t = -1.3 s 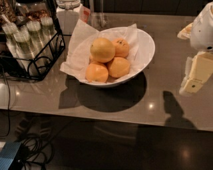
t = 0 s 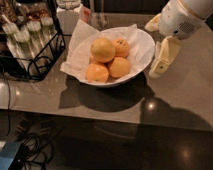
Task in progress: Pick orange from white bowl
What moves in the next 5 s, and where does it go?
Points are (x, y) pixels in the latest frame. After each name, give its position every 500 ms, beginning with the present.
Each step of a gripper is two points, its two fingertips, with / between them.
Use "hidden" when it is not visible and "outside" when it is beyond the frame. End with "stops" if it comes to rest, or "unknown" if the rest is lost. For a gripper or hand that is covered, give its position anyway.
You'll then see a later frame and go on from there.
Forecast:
orange: (103, 50) (103, 50) (103, 50) (103, 50) (103, 50) (103, 50) (103, 50) (103, 50) (102, 49) (103, 52) (106, 55)
robot gripper: (153, 76)/(146, 28) (148, 71)/(139, 26) (140, 70)/(131, 28) (129, 67)/(121, 29) (121, 63)/(111, 29) (112, 65)/(103, 34) (106, 66)/(99, 37) (104, 63)/(99, 40) (103, 63)/(99, 40) (104, 67)/(100, 42) (108, 72)/(104, 44)

